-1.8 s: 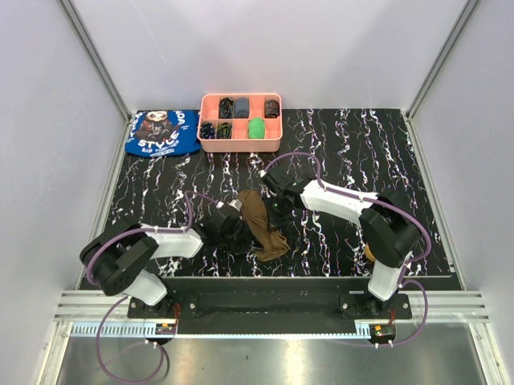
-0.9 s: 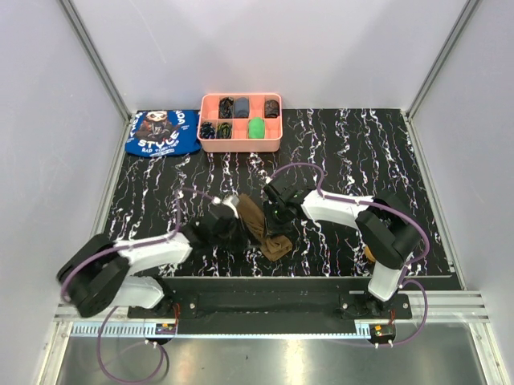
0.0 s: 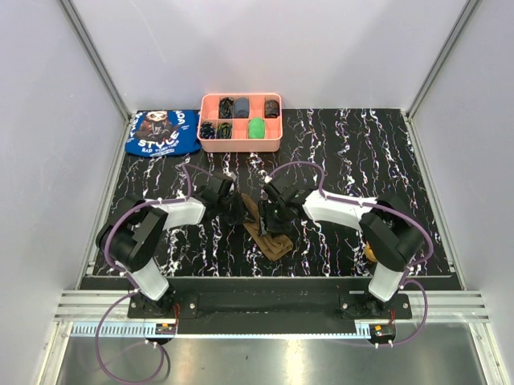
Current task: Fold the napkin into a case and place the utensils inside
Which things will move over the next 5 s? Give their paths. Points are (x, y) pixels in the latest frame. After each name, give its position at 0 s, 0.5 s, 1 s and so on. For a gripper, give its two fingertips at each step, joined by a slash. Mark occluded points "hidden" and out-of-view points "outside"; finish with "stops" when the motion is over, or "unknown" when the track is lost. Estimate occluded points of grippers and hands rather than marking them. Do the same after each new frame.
robot's left gripper: (254, 220)/(254, 220) (252, 219)/(252, 219) (251, 219)/(251, 219) (253, 216)/(254, 215) (257, 232)/(257, 232) (255, 230)/(255, 230) (239, 197)/(241, 196) (228, 200)/(230, 200) (231, 203)/(233, 202) stops
robot's right gripper: (258, 236)/(272, 236) (251, 229)/(268, 229) (254, 234)/(264, 234) (258, 241)/(263, 241) (258, 238)/(266, 239) (266, 251)/(270, 251) (263, 247)/(271, 248) (235, 211)/(244, 210) (240, 209)/(243, 209) (235, 210)/(236, 210) (233, 212)/(233, 212)

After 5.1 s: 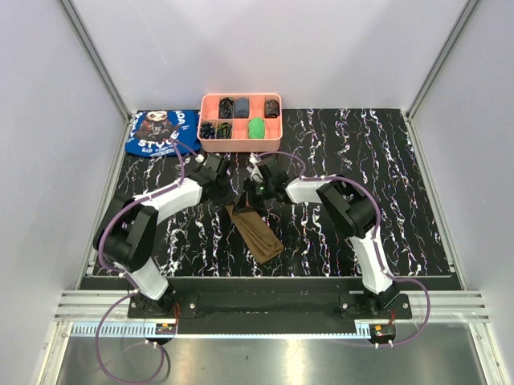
brown napkin: (255, 233) (259, 235) (261, 236) (263, 236) (265, 238) (265, 239) stops
robot's left gripper: (235, 203)/(235, 203) (239, 205)/(239, 205) (237, 209)/(237, 209) (239, 211)/(239, 211) (237, 211)/(237, 211) (236, 214)/(236, 214) (238, 215)/(238, 215) (232, 216)/(240, 212) (252, 244)/(252, 244) (259, 252)/(259, 252) (262, 251)/(262, 251)
robot's right gripper: (233, 212)/(233, 212) (239, 212)/(239, 212) (234, 213)/(234, 213) (240, 214)/(241, 214) (238, 216)/(238, 216) (235, 222)/(235, 222) (239, 222)/(240, 223) (252, 217)/(263, 217) (264, 237)/(282, 231) (267, 248)/(278, 243) (263, 258)/(273, 255)

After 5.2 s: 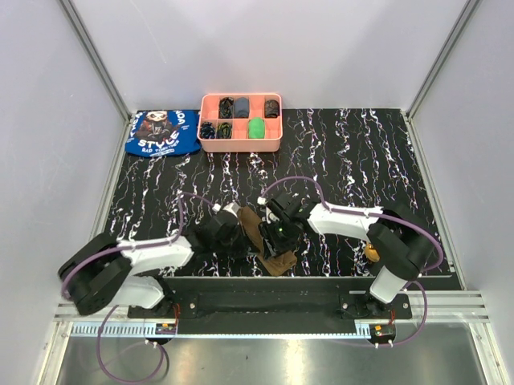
brown napkin: (264, 242) (264, 242) (264, 243) (260, 243) (256, 242) (252, 243) (242, 243) (232, 244) (234, 244) (246, 238) (249, 237)
robot's left gripper: (259, 251)/(259, 251) (258, 236)/(258, 236) (253, 240)/(253, 240) (252, 240)/(252, 240) (244, 240)/(244, 240) (239, 235)/(242, 233) (208, 228)/(211, 227) (207, 249)/(207, 248) (216, 237)/(216, 237) (236, 218)/(236, 218) (241, 211)/(241, 211)
robot's right gripper: (264, 260)/(274, 257) (264, 260)/(274, 257) (255, 250)/(270, 242) (258, 258)/(270, 251) (253, 256)/(265, 250) (257, 254)/(259, 253) (251, 260)/(254, 259) (231, 248)/(233, 248) (239, 253)/(240, 253) (257, 240)/(267, 243) (250, 253)/(264, 250)

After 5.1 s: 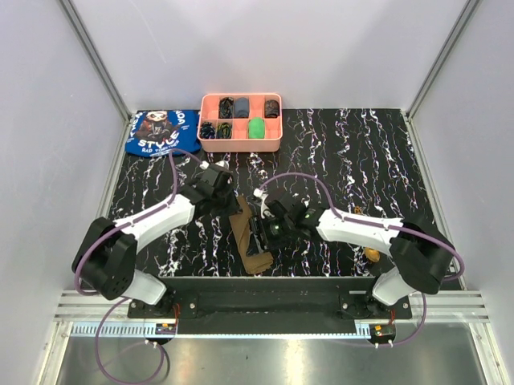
brown napkin: (250, 237) (251, 236) (250, 225) (248, 221) (251, 217) (251, 215) (250, 214) (249, 217) (237, 219) (201, 230) (197, 230)
robot's left gripper: (241, 211)/(241, 211) (245, 210)/(245, 210) (242, 188)/(243, 187) (235, 191)/(236, 191) (234, 193)/(235, 192) (228, 201)/(230, 200) (219, 219)/(221, 218) (211, 217)/(218, 214) (209, 223)/(215, 219) (206, 217)/(213, 214) (220, 215)/(228, 212)
robot's right gripper: (247, 255)/(259, 252) (254, 261)/(260, 260) (259, 243)/(267, 240) (249, 249)/(255, 247) (262, 252)/(266, 251) (266, 241)/(270, 241) (274, 230)/(280, 229) (275, 215)/(294, 215) (255, 212)/(270, 214) (223, 217)/(244, 222) (341, 200)/(366, 214)

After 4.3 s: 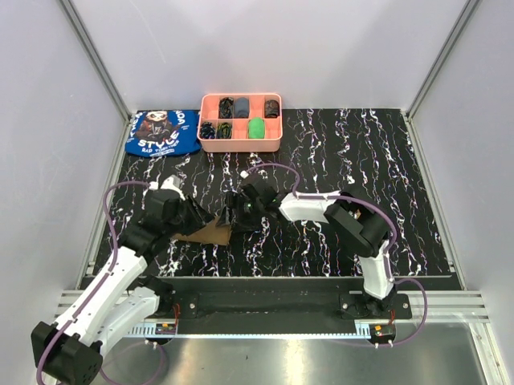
gold spoon: (367, 238) (367, 238) (367, 238) (365, 237) (359, 231) (357, 229) (357, 229) (357, 228) (357, 228) (350, 223) (324, 209)
silver fork: hidden hidden (367, 229) (367, 229) (372, 223) (378, 219) (379, 218) stops
robot's left gripper: (206, 221)/(213, 217) (212, 215)/(219, 212) (228, 217)/(236, 214) (231, 214)/(239, 212) (236, 213)/(244, 210) (272, 201)/(280, 199) (284, 216)/(293, 215) (331, 241)/(343, 241) (340, 245)/(350, 242) (320, 237)/(320, 237) (292, 212)/(292, 212)
robot's right gripper: (217, 225)/(234, 229) (305, 186)/(329, 195) (359, 215)/(377, 230) (362, 222)/(370, 229) (372, 204)/(377, 208) (364, 177)/(373, 183) (355, 227)/(364, 236) (372, 205)/(384, 218) (380, 200)/(393, 213) (352, 199)/(363, 208) (298, 201)/(310, 208)

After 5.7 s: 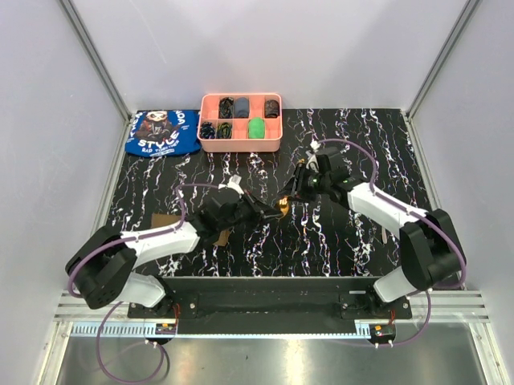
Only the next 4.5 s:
gold spoon: (291, 191) (282, 191) (286, 215) (279, 222) (278, 222) (275, 218) (267, 203) (254, 200) (252, 202) (246, 204)
robot's left gripper: (281, 212)/(281, 212) (249, 212)/(262, 205) (242, 198)/(251, 189) (260, 201)/(263, 194) (263, 195)/(263, 195) (266, 193)/(267, 191) (246, 177)/(246, 177) (223, 181)/(223, 181) (221, 184)/(221, 184) (184, 195)/(199, 184)
robot's right gripper: (278, 195)/(284, 197) (274, 196)/(274, 196) (278, 221)/(278, 221) (272, 230)/(272, 230) (269, 230)/(269, 230) (267, 233)/(267, 233) (267, 224)/(277, 225) (271, 210)/(282, 217) (275, 203)/(276, 204) (275, 206)/(275, 206)

